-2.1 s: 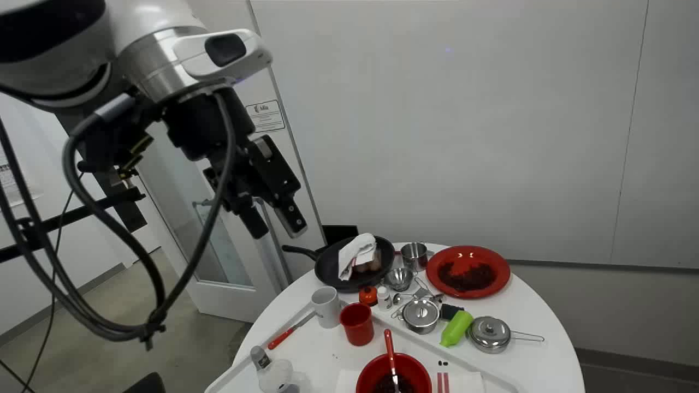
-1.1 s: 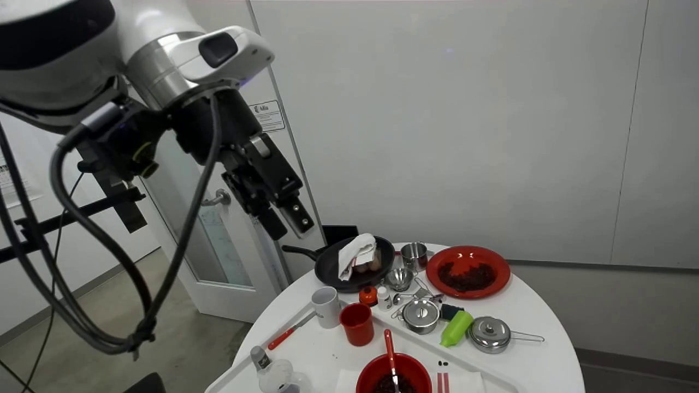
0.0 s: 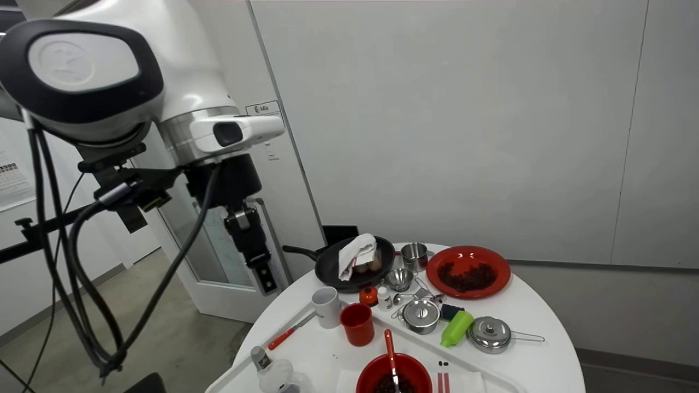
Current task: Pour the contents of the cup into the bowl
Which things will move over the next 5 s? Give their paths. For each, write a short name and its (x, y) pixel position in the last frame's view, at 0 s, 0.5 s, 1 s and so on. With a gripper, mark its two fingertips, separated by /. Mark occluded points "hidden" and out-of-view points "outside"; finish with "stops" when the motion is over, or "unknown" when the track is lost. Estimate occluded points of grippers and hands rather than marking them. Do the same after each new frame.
gripper: (275, 292)/(266, 272) (273, 299)/(275, 276) (241, 326)/(266, 304) (228, 354)/(258, 337) (236, 375)/(263, 359) (260, 343)/(278, 327) (263, 335)/(279, 320) (271, 338)/(279, 323) (276, 348)/(289, 329) (276, 370)/(295, 349) (274, 384)/(294, 361)

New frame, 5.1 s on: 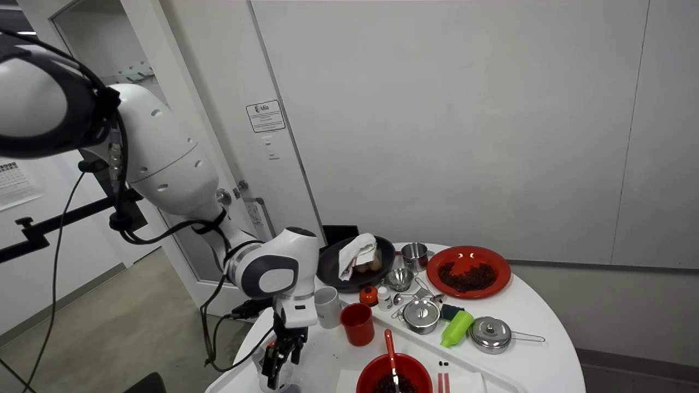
clear plastic measuring cup: (283, 381) (283, 381) (283, 381) (281, 382) (278, 384) (278, 377) (278, 367) (289, 355) (308, 360) (318, 368) (331, 359)
gripper: (274, 388)/(294, 364) (275, 392)/(296, 368) outside/(299, 368) outside/(297, 379) outside/(291, 387) (288, 382)/(293, 374) (292, 369)/(296, 362) (305, 347)/(308, 342) (324, 354)/(329, 348) (330, 362)/(338, 357) (339, 366)/(348, 361)

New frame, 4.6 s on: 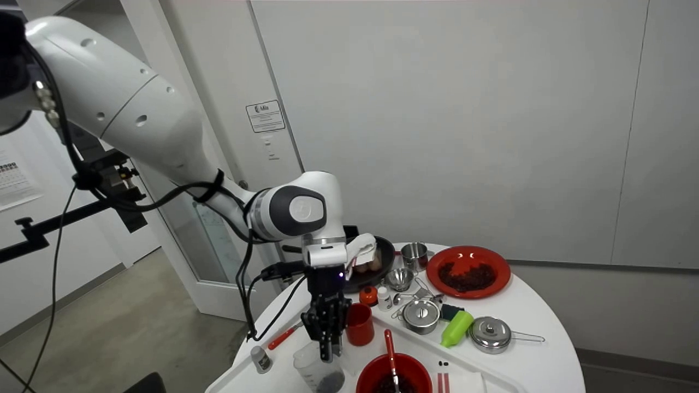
clear plastic measuring cup: (320, 369) (334, 356) (348, 344) (362, 332) (367, 338) (373, 344) (383, 339) (383, 326) (378, 325) (375, 327) (361, 349)
gripper: (330, 362)/(338, 357) (345, 367)/(353, 361) (370, 342)/(379, 335) (357, 311)/(367, 306) (344, 309)/(353, 305) (367, 321)/(375, 316) (387, 322)/(397, 317) (376, 301)/(388, 297) (366, 299)/(380, 295) (365, 302)/(380, 298) (350, 325)/(363, 322)

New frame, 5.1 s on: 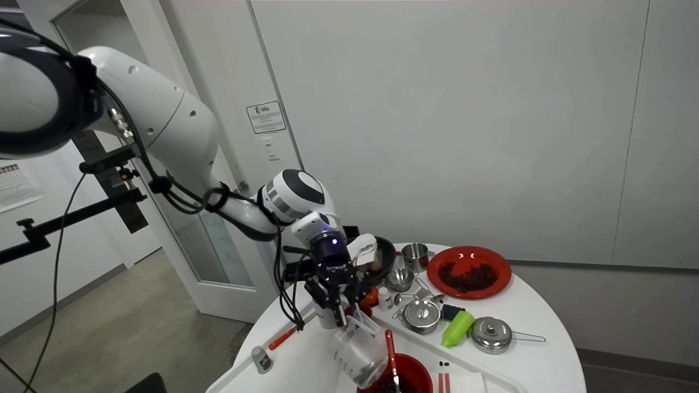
clear plastic measuring cup: (359, 351) (368, 355) (378, 356) (387, 351) (391, 347) (391, 344) (391, 337) (394, 323) (395, 323) (396, 322) (394, 332)
gripper: (348, 327)/(361, 325) (353, 331)/(367, 328) (364, 329)/(377, 326) (370, 326)/(384, 321) (371, 322)/(384, 317) (369, 318)/(383, 312) (367, 314)/(381, 308) (369, 301)/(383, 294) (370, 302)/(383, 295) (371, 297)/(384, 290) (369, 308)/(382, 302)

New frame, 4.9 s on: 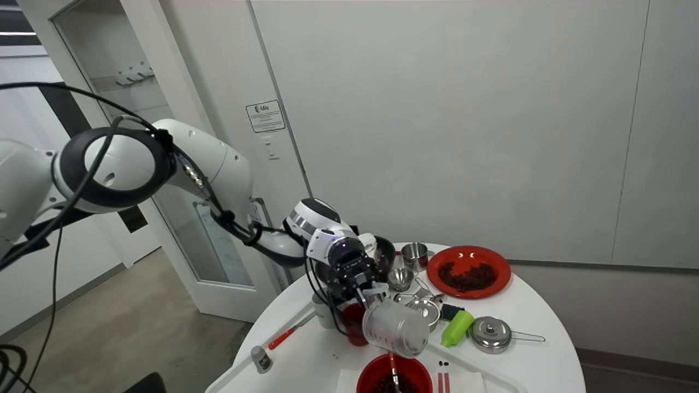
clear plastic measuring cup: (395, 326) (391, 346) (390, 340) (377, 331) (365, 322) (349, 332) (317, 343) (300, 355) (286, 368) (276, 380) (288, 384)
gripper: (369, 303)/(383, 296) (372, 319)/(385, 315) (380, 315)/(391, 312) (372, 298)/(380, 297) (368, 297)/(371, 296) (362, 311)/(361, 309) (337, 323)/(334, 321) (309, 338)/(306, 339) (293, 354)/(294, 354) (293, 358)/(295, 357) (305, 364)/(307, 361)

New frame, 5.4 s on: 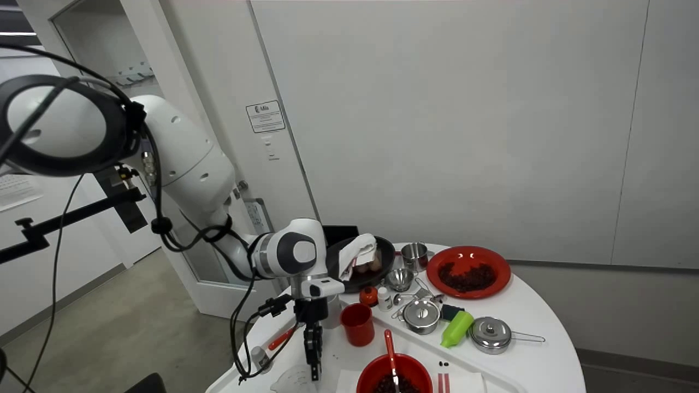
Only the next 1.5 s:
gripper: (317, 381)/(318, 376) (316, 373)/(317, 368) (316, 371)/(317, 366) (319, 373)/(321, 362)

